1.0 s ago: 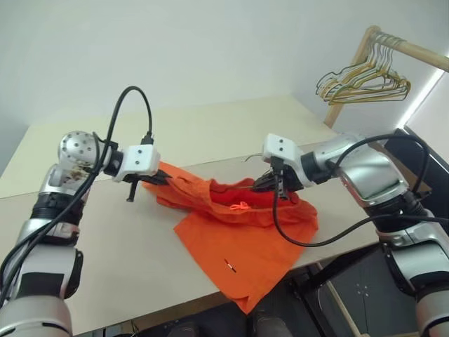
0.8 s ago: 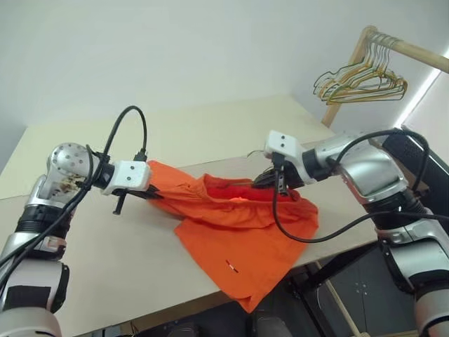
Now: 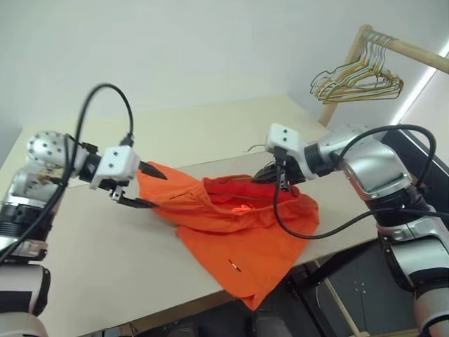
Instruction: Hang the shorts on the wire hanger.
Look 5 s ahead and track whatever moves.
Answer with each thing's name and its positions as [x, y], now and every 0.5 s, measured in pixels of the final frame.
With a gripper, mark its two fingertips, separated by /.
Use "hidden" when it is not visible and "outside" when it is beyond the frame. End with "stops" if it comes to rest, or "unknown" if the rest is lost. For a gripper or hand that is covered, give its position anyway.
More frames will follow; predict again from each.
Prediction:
orange shorts: [237, 226] [244, 220] [244, 216] stops
gold wire hanger: [253, 180] [251, 171] [253, 167] [252, 168] [251, 171] [250, 173] [250, 175] [250, 174] [250, 172] [251, 172] [255, 169]
left gripper: [168, 179]/[159, 206] [205, 173]/[198, 200] [212, 165]/[204, 191] [211, 167]/[207, 186] [211, 172]/[210, 183] [211, 176]/[213, 180] [212, 175]/[214, 179] [211, 174]/[214, 178] [211, 173]/[213, 177] [210, 171]/[212, 177] [214, 161]/[211, 181]
right gripper: [253, 178]/[251, 181] [251, 167]/[250, 171] [254, 163]/[253, 167] [253, 164]/[251, 169] [250, 167]/[248, 172] [248, 169]/[246, 175] [267, 164]/[264, 185] [300, 169]/[295, 199] [302, 177]/[296, 201] [292, 186]/[287, 198] [295, 197]/[291, 202]

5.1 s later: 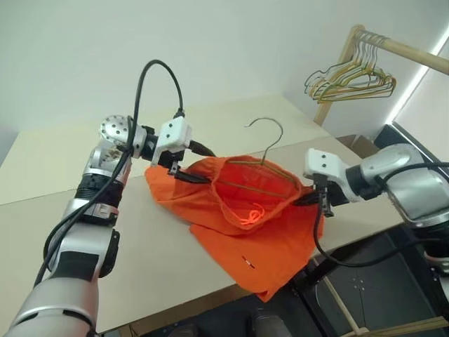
orange shorts: [244, 217] [275, 214] [347, 199] [392, 195] [415, 205] [423, 218] [421, 237] [419, 258] [408, 264] [414, 287] [425, 308]
gold wire hanger: [257, 168] [314, 157] [400, 153] [441, 149] hidden hidden hidden hidden hidden hidden hidden
left gripper: [216, 157]/[211, 182] [197, 95]/[206, 131] [191, 105]/[203, 133] [189, 100]/[201, 130] [188, 101]/[200, 131] [188, 104]/[200, 135] [189, 105]/[200, 138] [189, 105]/[201, 138] [179, 126]/[193, 157] [160, 159]/[177, 191] [150, 173]/[168, 206]
right gripper: [296, 199]/[292, 204] [326, 206]/[322, 211] [389, 205]/[387, 209] [421, 196]/[420, 200] outside outside outside outside [330, 105]/[301, 126] [302, 133]/[282, 158] [281, 153]/[269, 180]

